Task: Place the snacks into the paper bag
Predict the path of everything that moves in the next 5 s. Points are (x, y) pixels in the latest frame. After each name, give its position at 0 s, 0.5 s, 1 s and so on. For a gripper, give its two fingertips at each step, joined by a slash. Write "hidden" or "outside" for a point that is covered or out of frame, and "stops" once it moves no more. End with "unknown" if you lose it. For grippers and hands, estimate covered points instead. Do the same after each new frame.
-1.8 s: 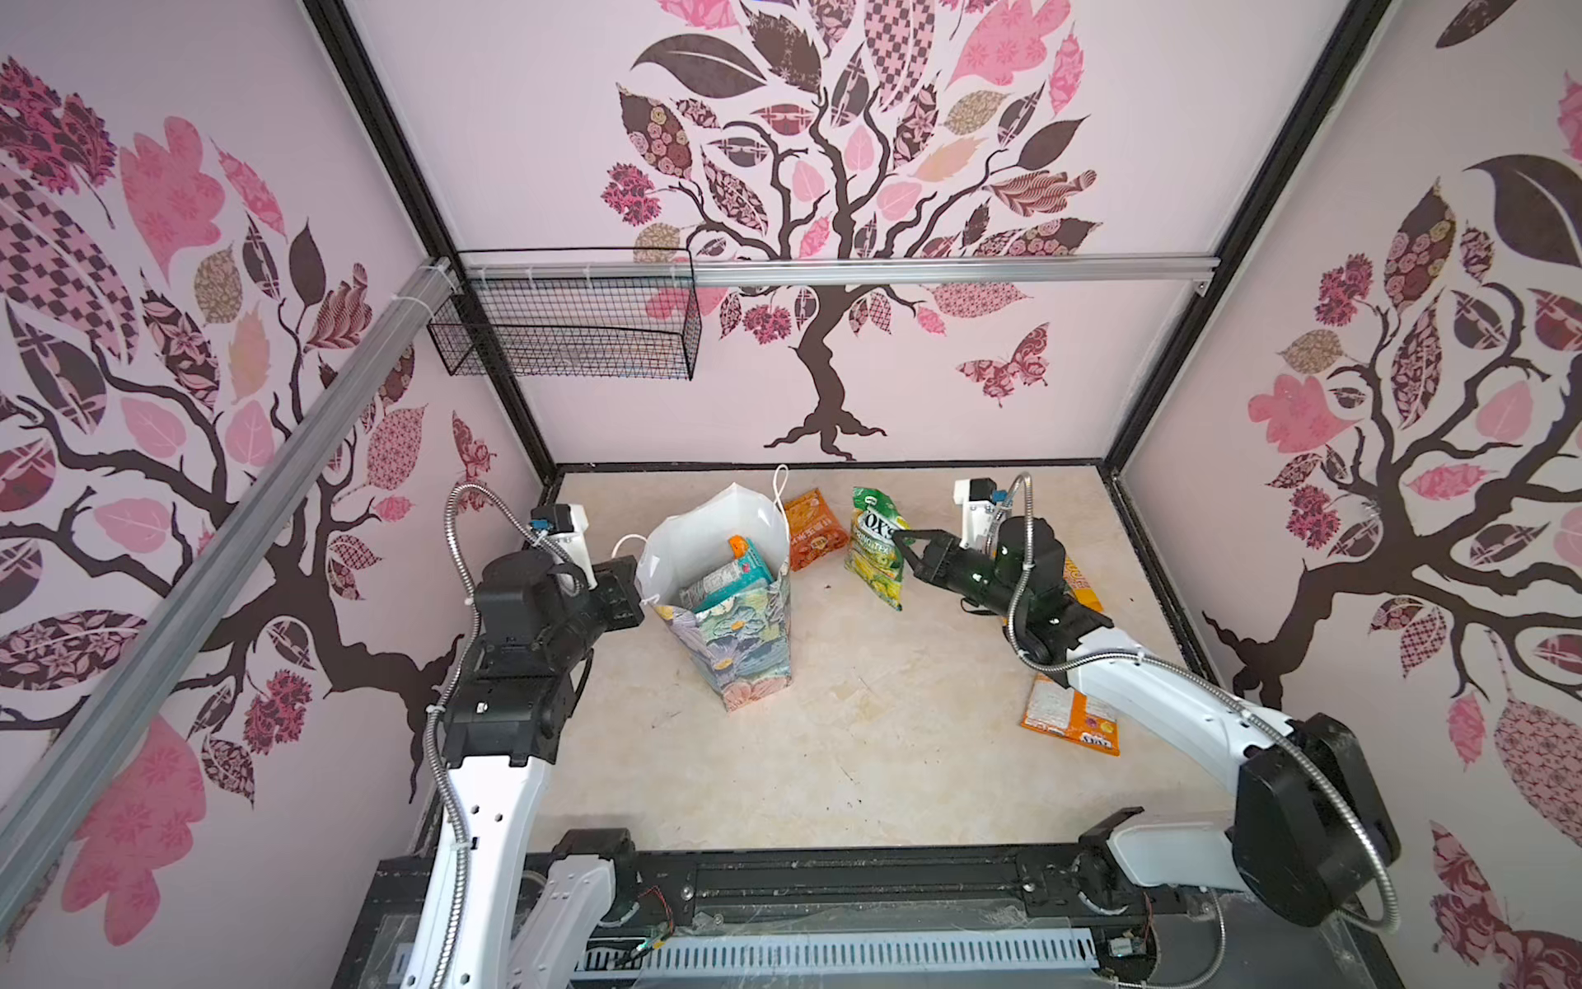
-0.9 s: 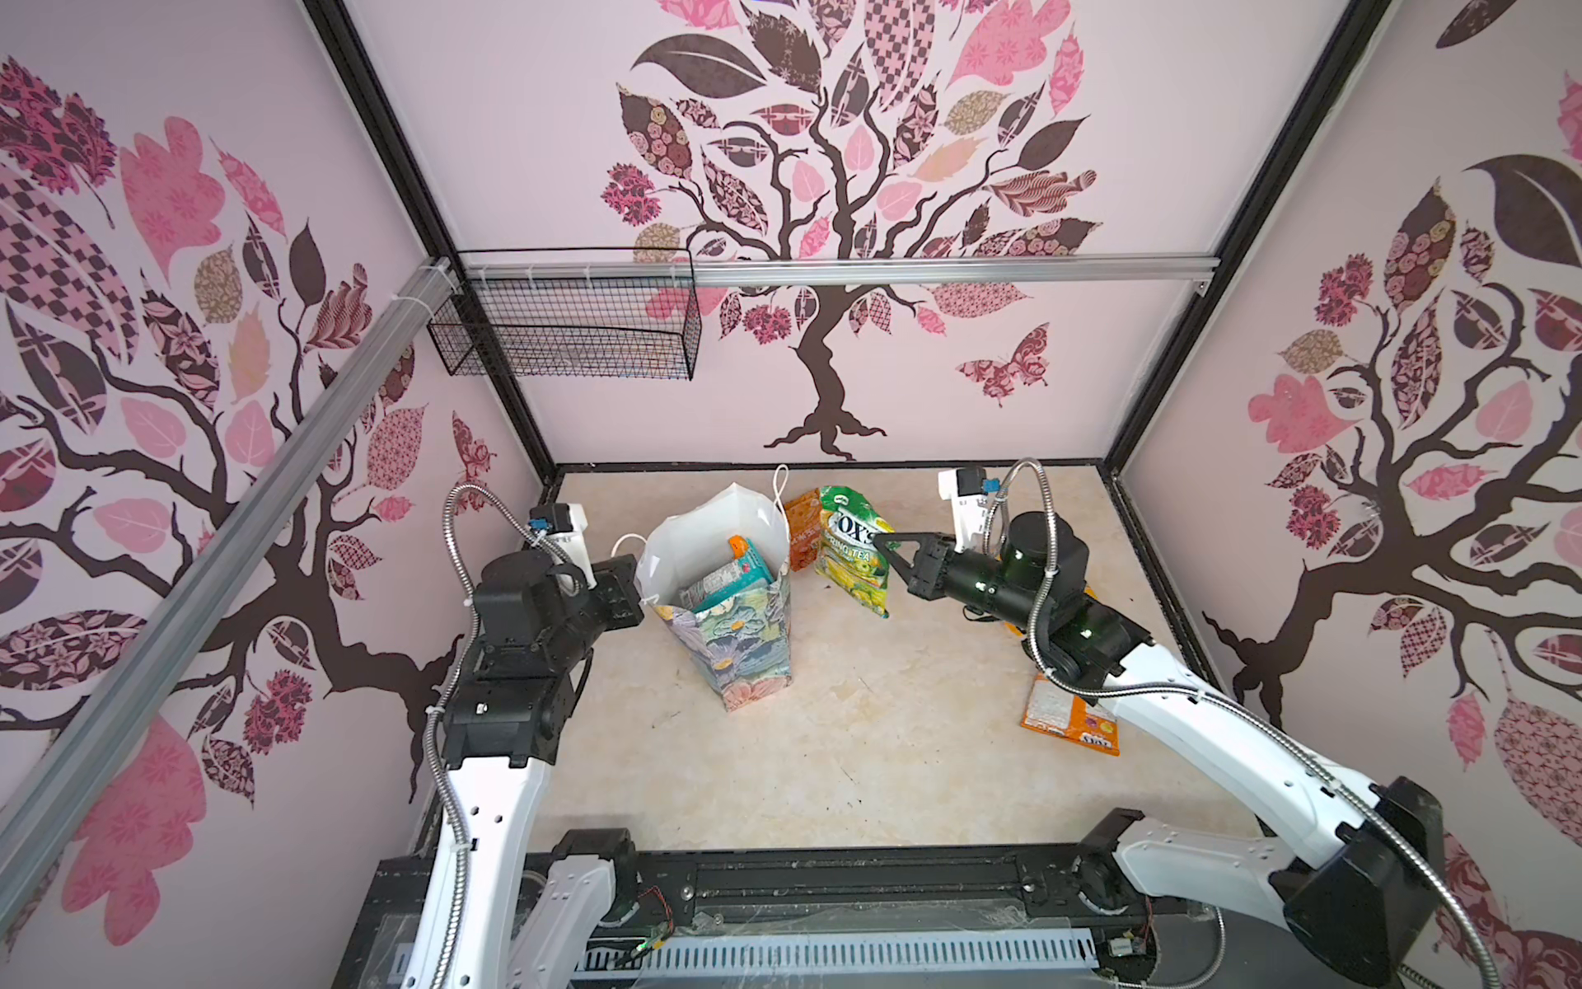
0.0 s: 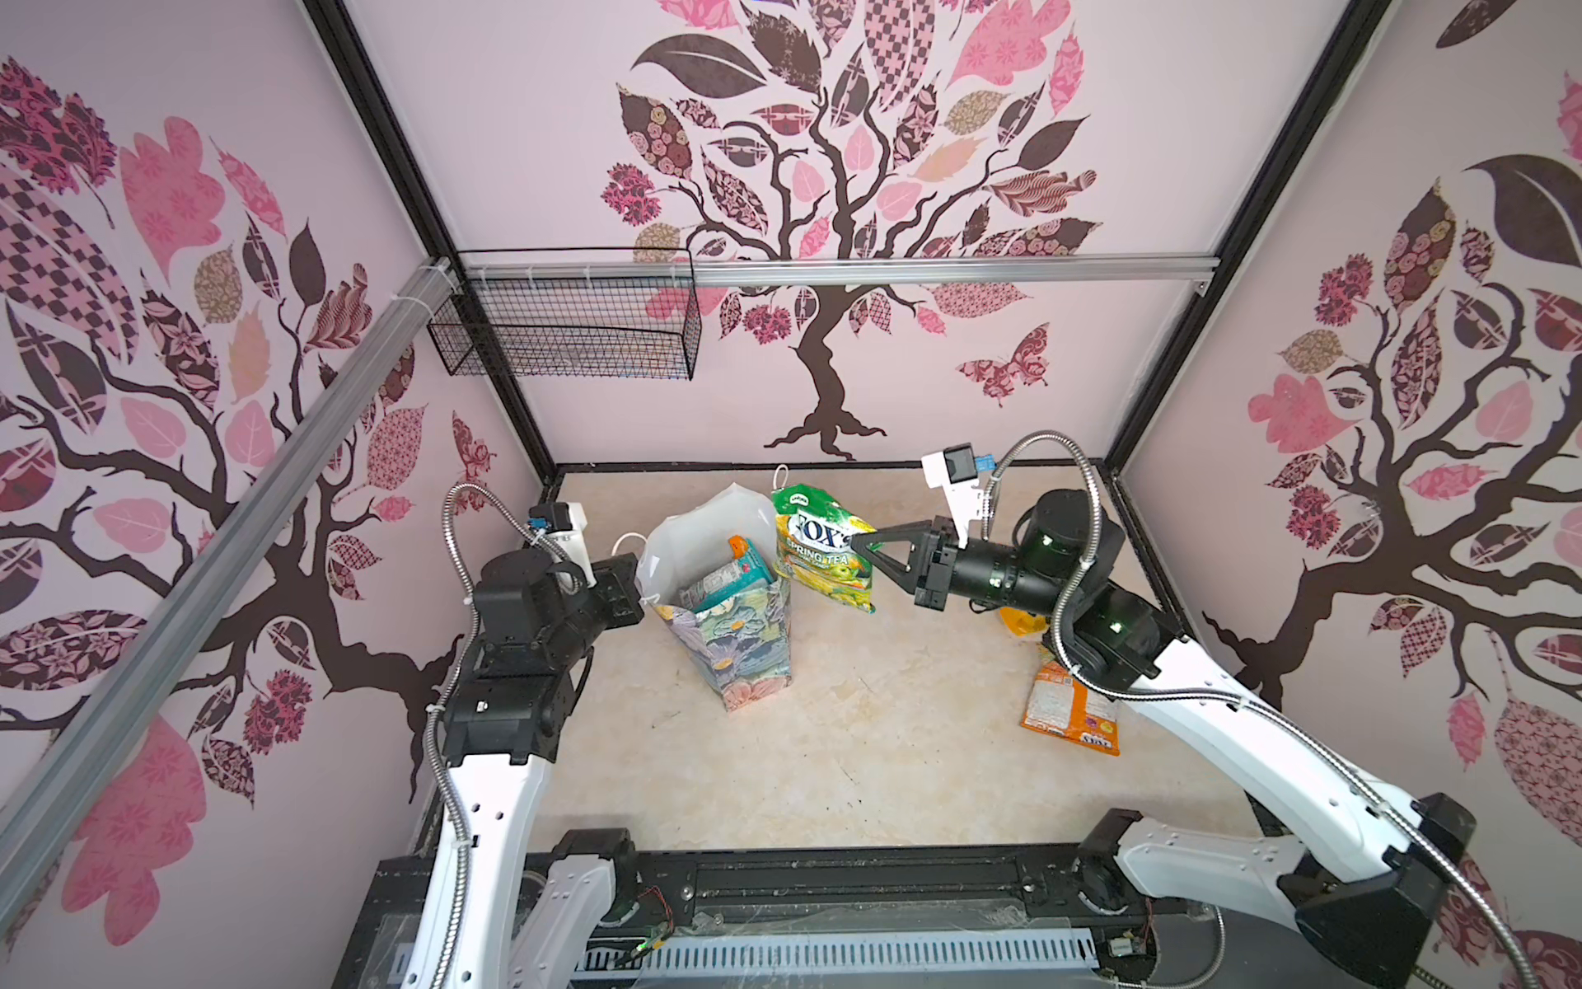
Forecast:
green and yellow candy packet: (823, 546) (740, 516) (710, 527) (701, 552) (708, 580) (713, 603) (718, 601) stops
right gripper: (848, 537)/(850, 544) (772, 497)/(775, 504) (727, 500)/(730, 505) (716, 522)/(718, 527) (722, 550)/(725, 555) (726, 571)/(730, 578) (737, 560)/(737, 574) (748, 548)/(743, 571) (766, 538)/(760, 563) (797, 528)/(793, 550) (827, 518)/(826, 537)

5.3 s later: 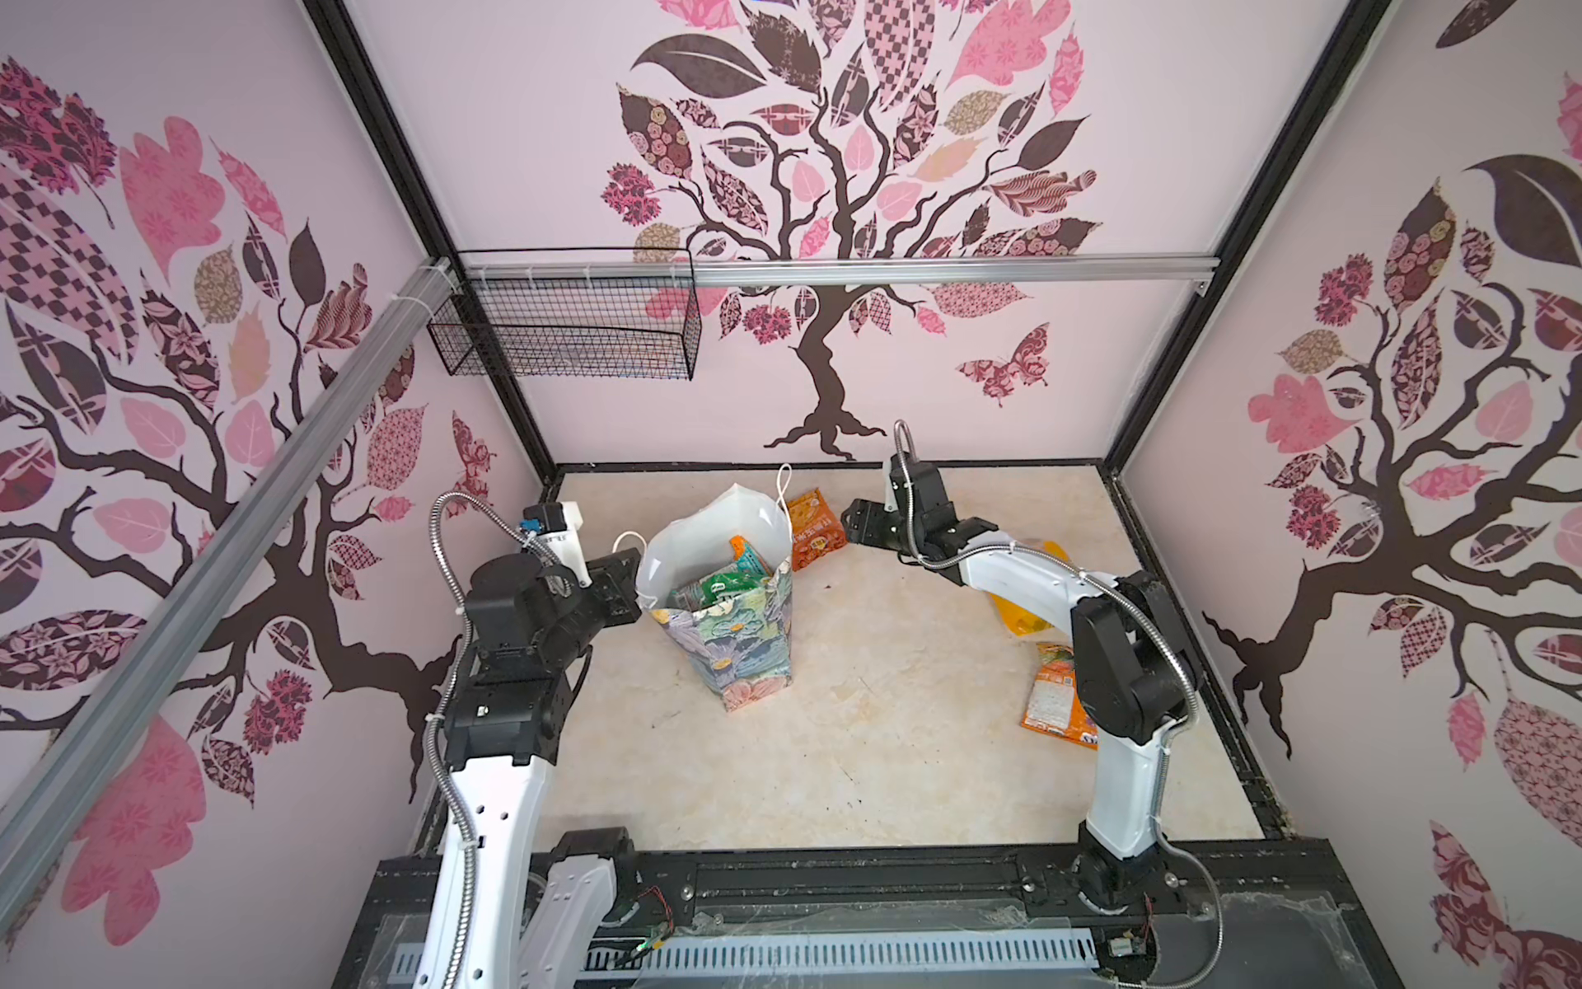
red-orange snack packet: (808, 529) (808, 529) (808, 529) (808, 529) (813, 527) (844, 541) (872, 560) (887, 577) stops
right gripper: (845, 512)/(845, 529) (836, 523)/(838, 543) (829, 529)/(831, 549) (828, 534)/(831, 544) (842, 541)/(844, 549) (877, 550)/(880, 558) (909, 562)/(911, 569) (923, 567)/(925, 574) (921, 556)/(921, 563) (919, 549)/(919, 556) (918, 542)/(918, 549)

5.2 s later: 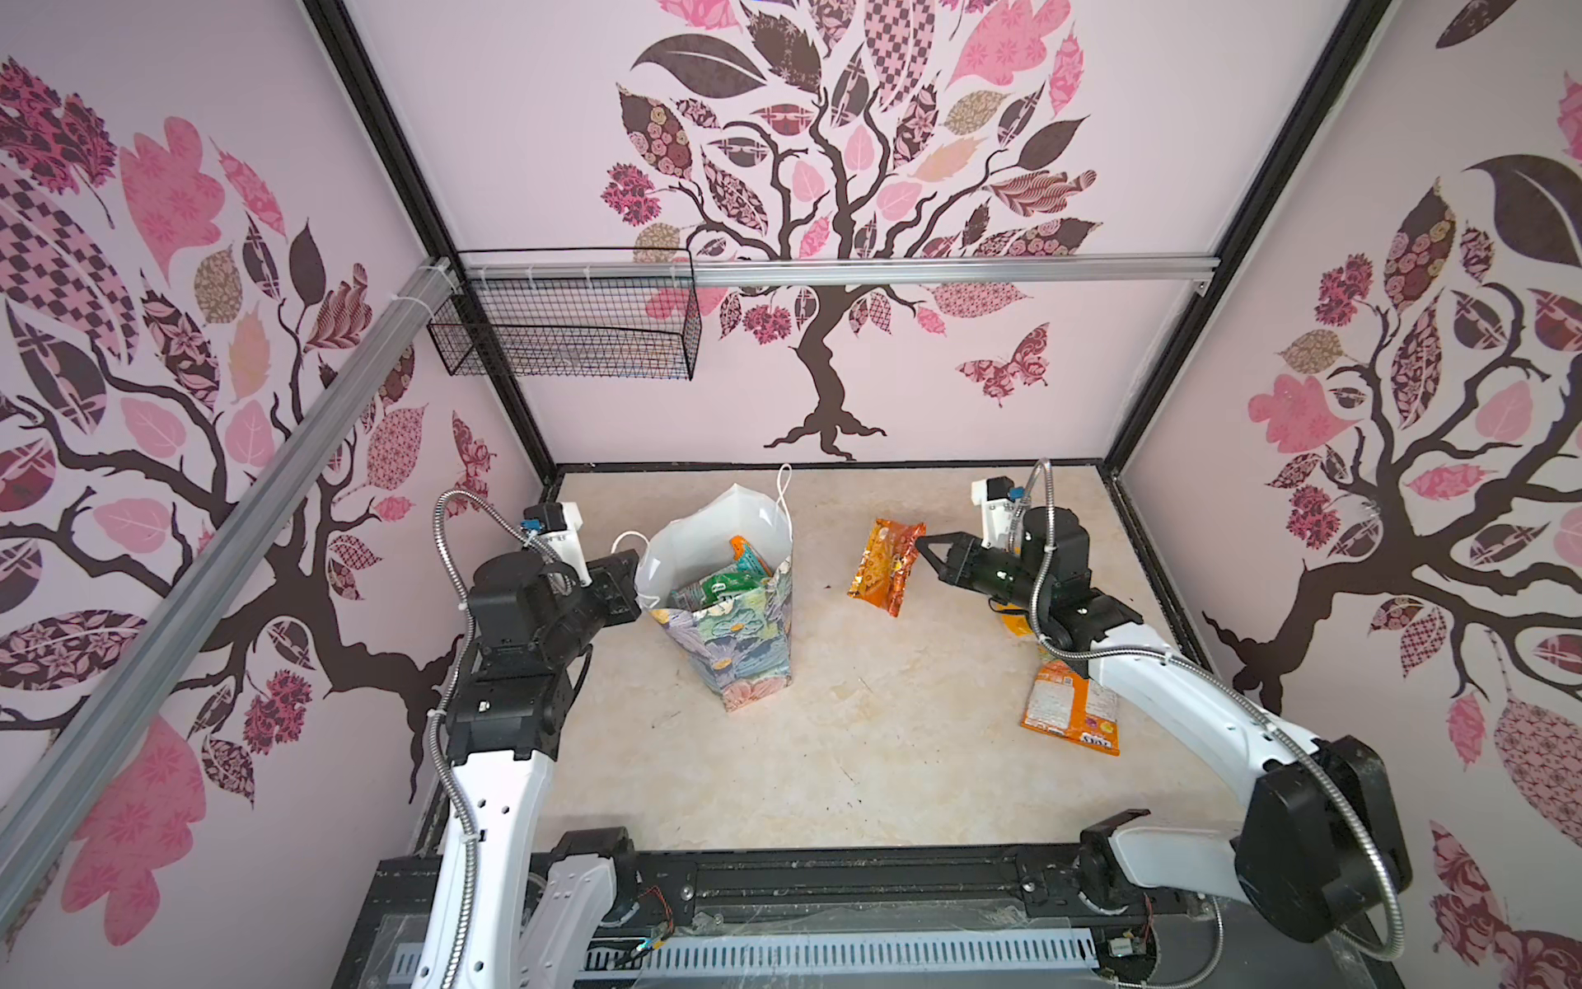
red-orange snack packet: (885, 564) (881, 555) (863, 558) (818, 556) (759, 541) (717, 538) (695, 543) (701, 552) stops
right gripper: (917, 539)/(917, 546) (919, 531)/(919, 539) (907, 533)/(907, 541) (857, 530)/(857, 538) (788, 519)/(788, 526) (740, 514)/(740, 522) (718, 517)/(718, 525) (725, 525)/(725, 533) (728, 529)/(729, 540) (732, 530)/(739, 551) (760, 521)/(774, 555)

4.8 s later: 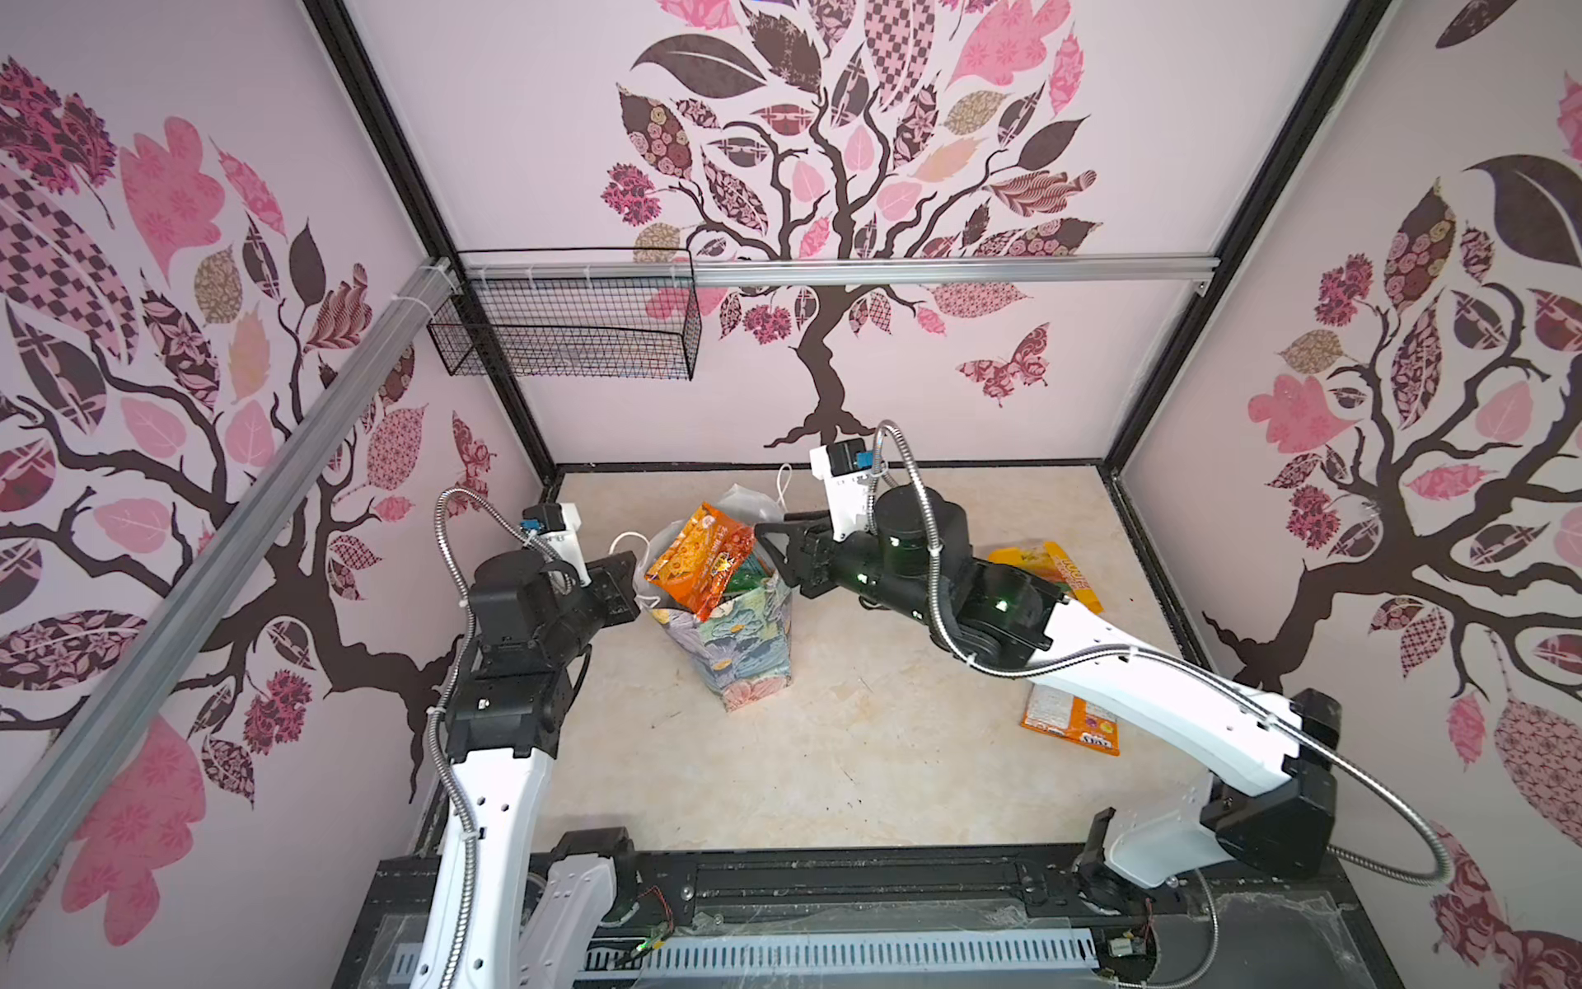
red-orange snack packet: (702, 559) (704, 559) (724, 551) (735, 557) (739, 571) (743, 576) (744, 580) (746, 579) (748, 541) (747, 539) (750, 566)
left gripper: (633, 569)/(633, 579) (620, 524)/(618, 576) (733, 561)/(713, 607) (758, 573)/(739, 610) (752, 568)/(737, 598) (742, 564)/(731, 594) (743, 568)/(735, 589) (744, 563)/(739, 577) (744, 532)/(739, 544) (747, 524)/(742, 537) (750, 545)/(743, 559)
right gripper: (754, 524)/(769, 559) (769, 517)/(781, 549) (779, 517)/(787, 543) (797, 511)/(800, 522) (797, 511)/(799, 519) (802, 520)/(804, 527) stops

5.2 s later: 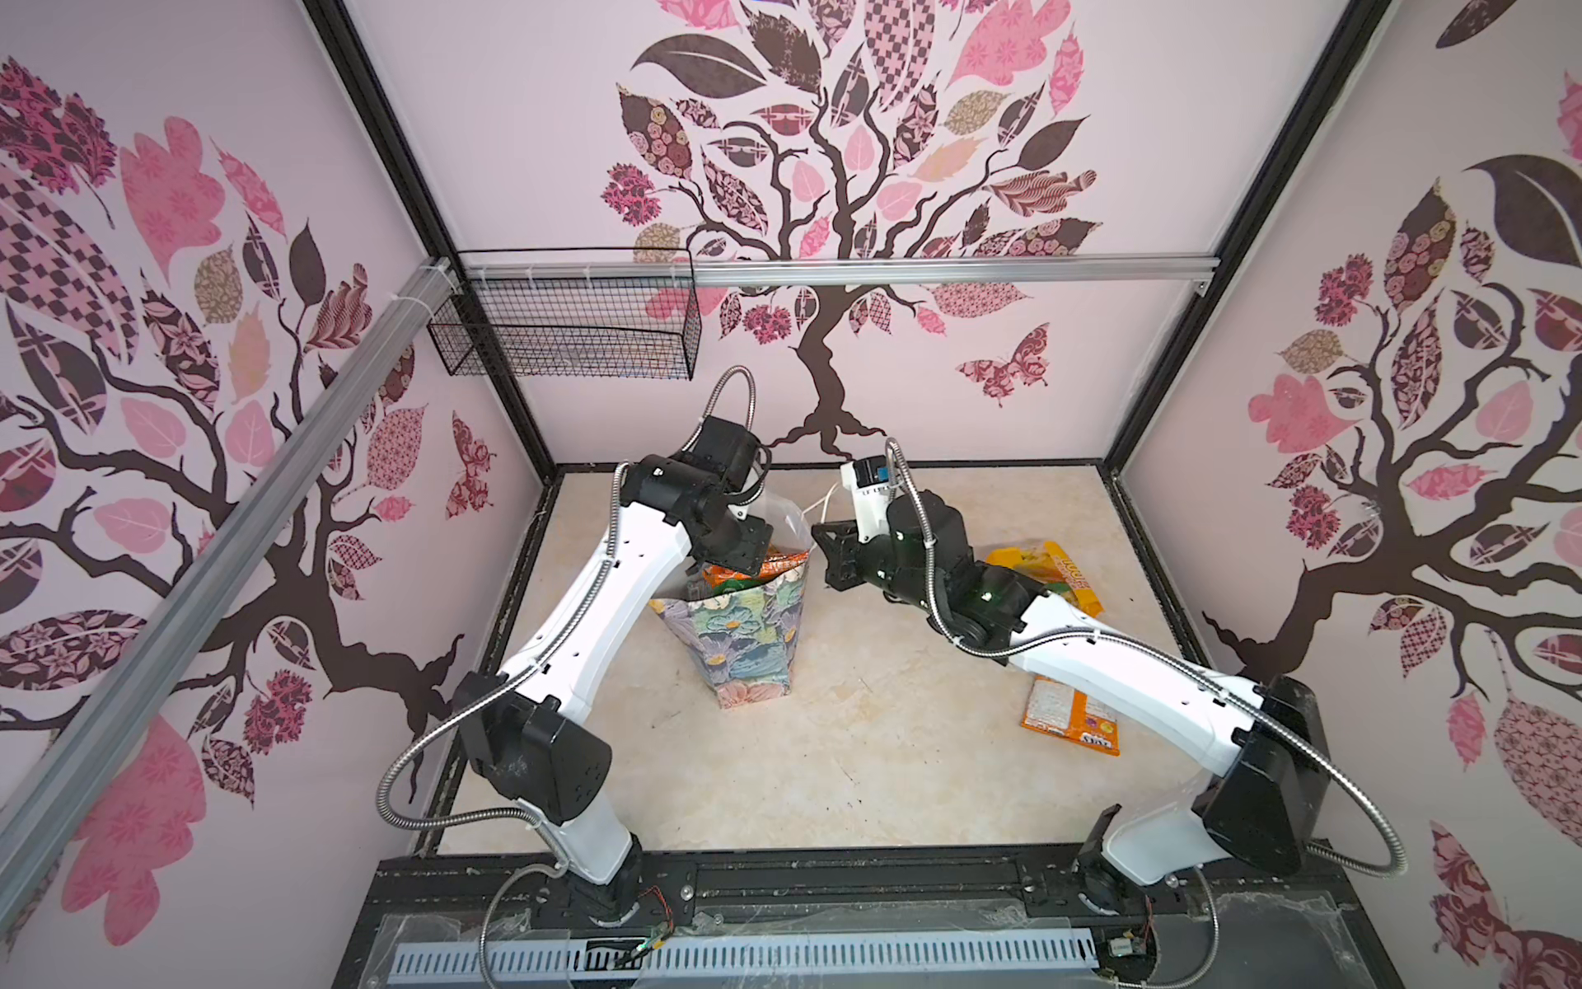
orange packet with white label: (1073, 700) (1073, 700) (1073, 700) (1073, 700) (1073, 700) (1073, 700) (1073, 700) (1073, 700) (1073, 700) (1055, 703) (1018, 713)
left gripper: (751, 554)/(744, 569) (665, 497)/(665, 544) (631, 542)/(635, 585) stops
right gripper: (811, 524)/(813, 532) (794, 532)/(808, 561) (851, 554)/(868, 592) (919, 608)/(929, 648) (956, 639)/(958, 678) (981, 648)/(975, 684) (989, 654)/(980, 688) (991, 651)/(981, 684) (1024, 639)/(1008, 671) (1045, 638)/(1026, 663) (1005, 646)/(992, 670)

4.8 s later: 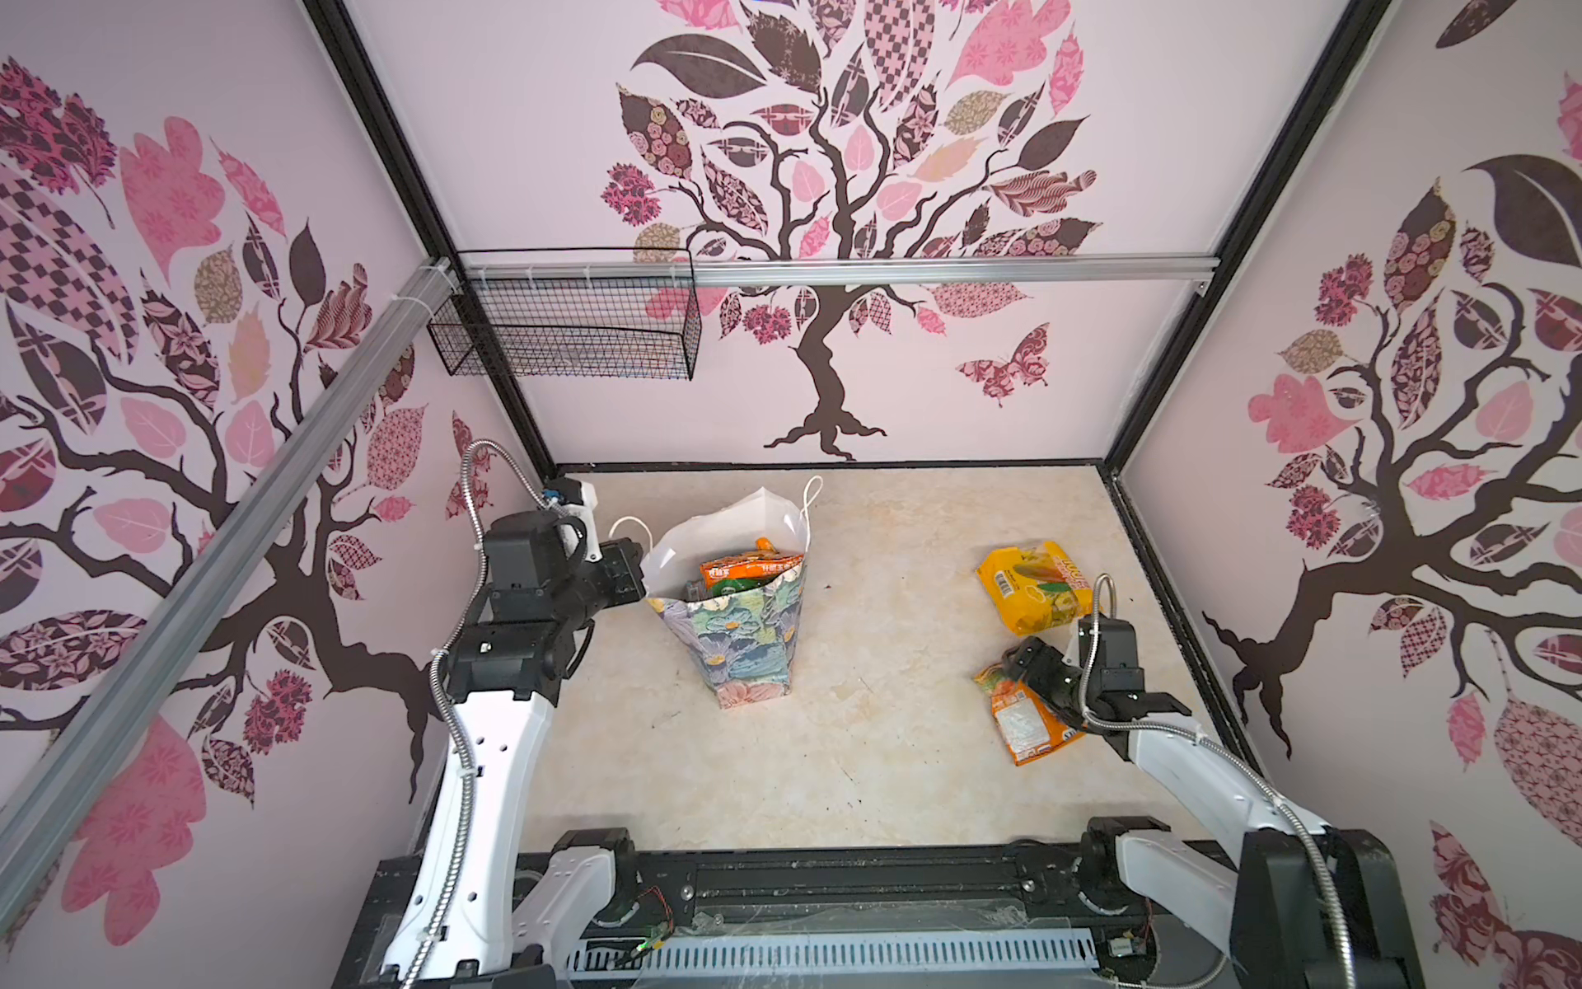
orange packet with white label: (1028, 707) (1002, 723) (991, 729) (990, 728) (989, 727) (990, 729) (991, 729) (991, 729) (991, 727) (968, 715) (940, 697)
right gripper: (1021, 643)/(1004, 663) (982, 652)/(974, 680) (972, 666)/(969, 698) (966, 670)/(967, 704) (960, 668)/(962, 705) (962, 658)/(963, 695) (943, 673)/(951, 711) (926, 693)/(938, 728) (925, 695)/(935, 725) (925, 683)/(930, 705) (926, 659)/(931, 683)

